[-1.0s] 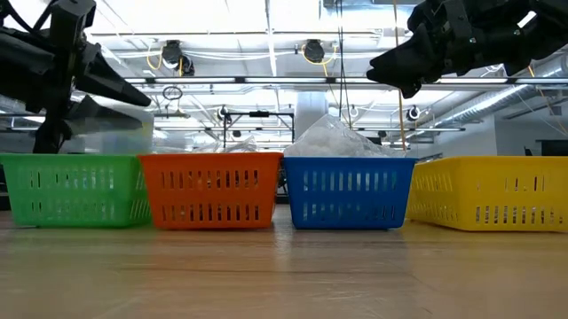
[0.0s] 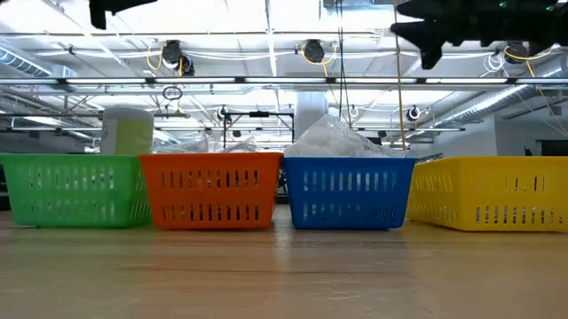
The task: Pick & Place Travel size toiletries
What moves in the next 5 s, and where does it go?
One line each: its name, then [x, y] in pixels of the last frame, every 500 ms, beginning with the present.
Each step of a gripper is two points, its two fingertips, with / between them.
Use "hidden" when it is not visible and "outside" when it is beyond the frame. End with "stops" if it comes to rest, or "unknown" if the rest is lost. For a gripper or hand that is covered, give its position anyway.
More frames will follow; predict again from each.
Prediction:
robot's left gripper: outside [169, 14]/[170, 9] [159, 55]/[159, 51] [160, 90]/[159, 87] [158, 98]/[157, 95] [156, 97]/[155, 94] [157, 101]/[155, 98] [152, 95]/[151, 92] stops
robot's right gripper: [394, 15]/[388, 29] outside/[419, 9] outside/[430, 8] outside/[429, 13] [434, 32]/[424, 44] [440, 47]/[430, 59] [432, 93]/[427, 100] [433, 97]/[427, 104] stops

